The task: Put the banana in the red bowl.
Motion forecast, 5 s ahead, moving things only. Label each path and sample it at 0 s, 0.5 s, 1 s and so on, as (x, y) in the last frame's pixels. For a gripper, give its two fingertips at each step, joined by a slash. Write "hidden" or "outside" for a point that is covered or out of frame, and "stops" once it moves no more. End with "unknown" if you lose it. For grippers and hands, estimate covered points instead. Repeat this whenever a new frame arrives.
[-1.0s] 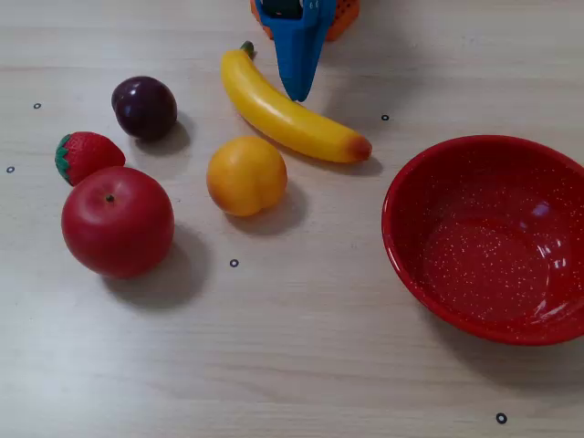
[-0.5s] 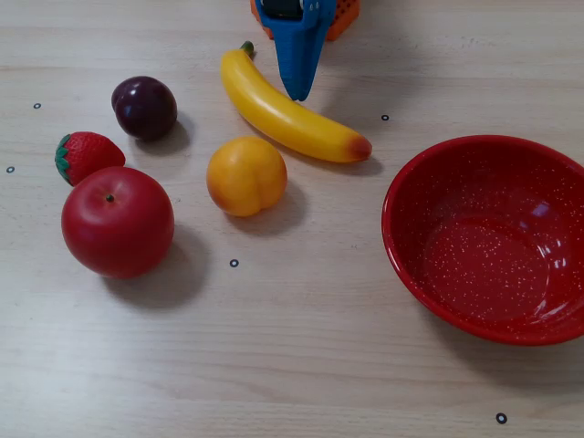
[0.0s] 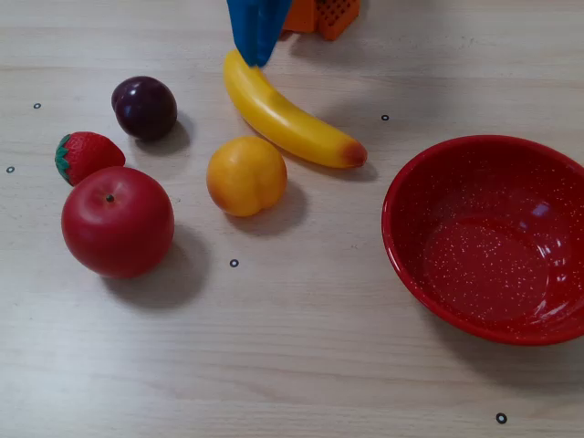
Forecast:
yellow banana: (285, 119) (285, 119) (285, 119) (285, 119) (285, 119) (285, 119) (278, 120) (266, 95) (277, 41) (377, 41) (474, 157)
blue gripper: (251, 65)/(261, 65) (219, 72)/(258, 53) (214, 90)/(257, 65) (219, 102)/(262, 71) (230, 109)/(270, 73) (238, 131)/(276, 92) (237, 138)/(271, 104) (225, 118)/(258, 82) (225, 70)/(257, 32) (339, 86)/(337, 48) (474, 205)/(444, 151)

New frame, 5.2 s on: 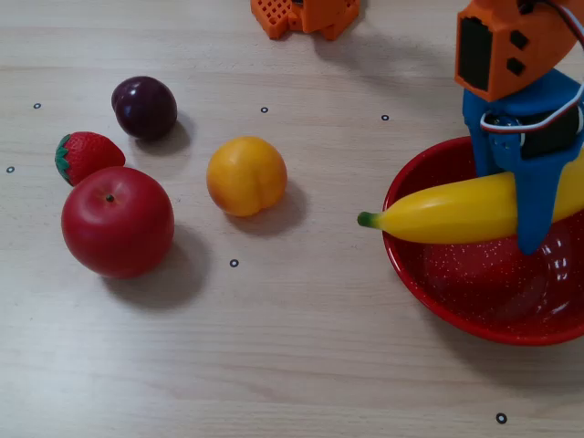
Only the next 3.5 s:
yellow banana: (513, 203) (516, 218) (519, 232) (520, 230) (520, 231) (520, 224) stops
blue gripper: (528, 253)/(487, 193) (513, 213)/(488, 176) (498, 172)/(489, 159) (445, 38)/(443, 32) outside (316, 121)/(308, 118) stops

